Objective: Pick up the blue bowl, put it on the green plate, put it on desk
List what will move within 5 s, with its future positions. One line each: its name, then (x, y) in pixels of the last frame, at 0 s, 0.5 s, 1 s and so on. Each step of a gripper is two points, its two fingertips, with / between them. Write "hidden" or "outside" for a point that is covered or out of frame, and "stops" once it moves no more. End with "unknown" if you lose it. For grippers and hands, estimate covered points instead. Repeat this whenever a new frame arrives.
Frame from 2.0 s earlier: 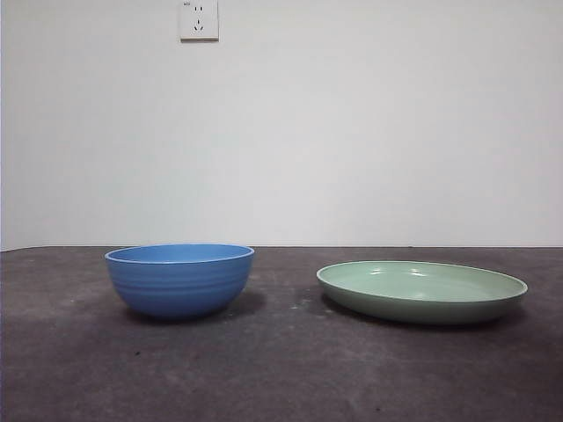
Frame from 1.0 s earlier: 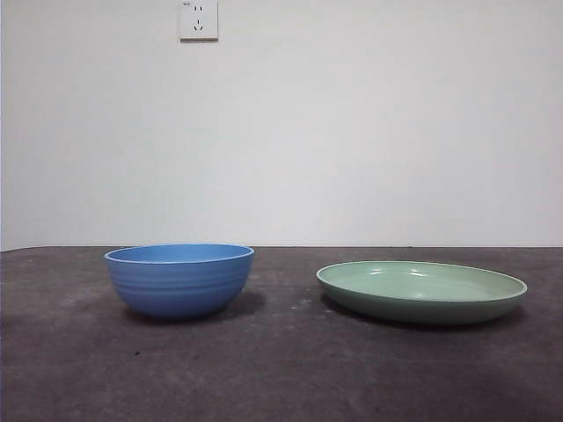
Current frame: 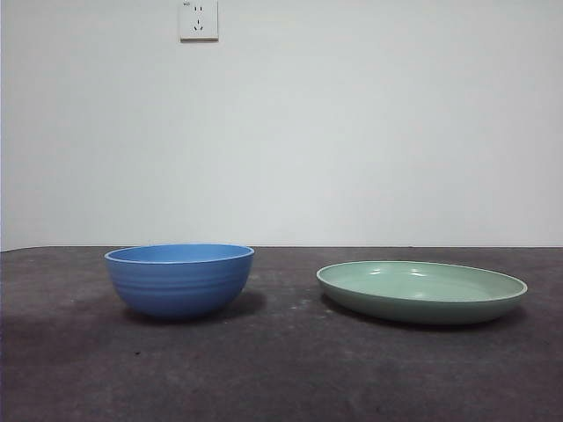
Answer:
blue bowl: (179, 280) (179, 280) (179, 280) (179, 280) (179, 280) (179, 280) (179, 280) (178, 280) (176, 280) (194, 259) (267, 190)
left gripper: outside outside outside outside (47, 133)/(113, 90) (79, 210)/(147, 189) (88, 259)/(152, 248) (94, 268)/(142, 263) (107, 266)/(129, 265) (131, 245)/(142, 244) (202, 181)/(212, 179)

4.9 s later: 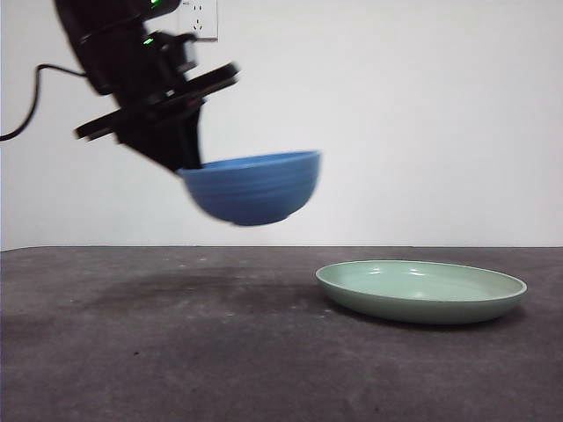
blue bowl: (251, 187) (329, 199) (389, 239) (406, 260) (410, 269) stops
left gripper: (186, 178)/(196, 176) (264, 197)/(273, 193) (326, 238)/(333, 234) (342, 259)/(349, 255) (340, 263)/(363, 257) (318, 175)/(346, 165) (283, 71)/(311, 56) outside outside outside outside

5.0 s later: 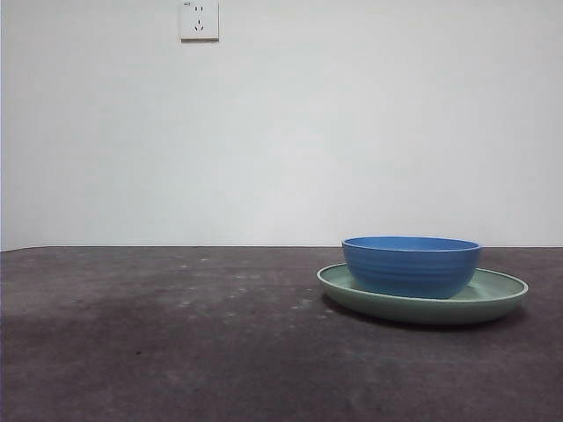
blue bowl: (411, 270) (411, 270) (411, 270) (413, 272) (402, 245) (339, 209) (265, 239) (263, 268) stops
green plate: (421, 292) (421, 292) (421, 292) (424, 295) (414, 270) (349, 235) (272, 266) (269, 292) stops
right gripper: outside (518, 179)/(561, 204) (498, 267)/(548, 287) (503, 281)/(527, 290) (493, 261)/(502, 264) (432, 223)/(441, 226) (360, 251)/(368, 255) (345, 271)/(371, 284) (357, 234)/(404, 252) (387, 85)/(438, 119) (426, 9)/(472, 59)

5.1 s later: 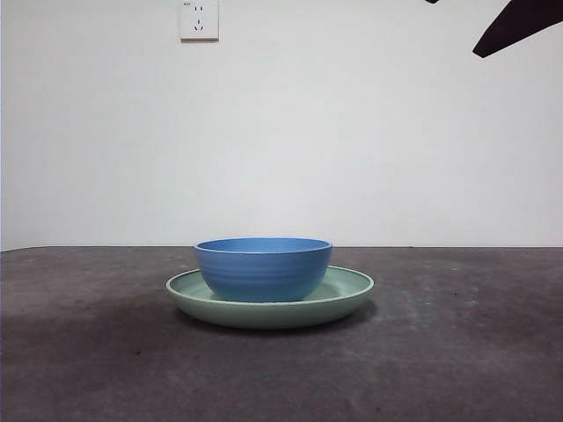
right gripper: (431, 2)/(476, 54) (441, 13)/(472, 47) (455, 28)/(464, 35) stops

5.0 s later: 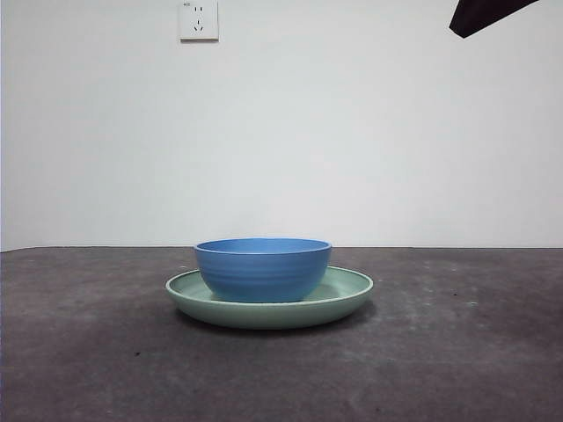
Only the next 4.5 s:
right gripper: (452, 28)/(461, 36) (536, 24)/(542, 30) outside outside outside outside outside outside outside outside

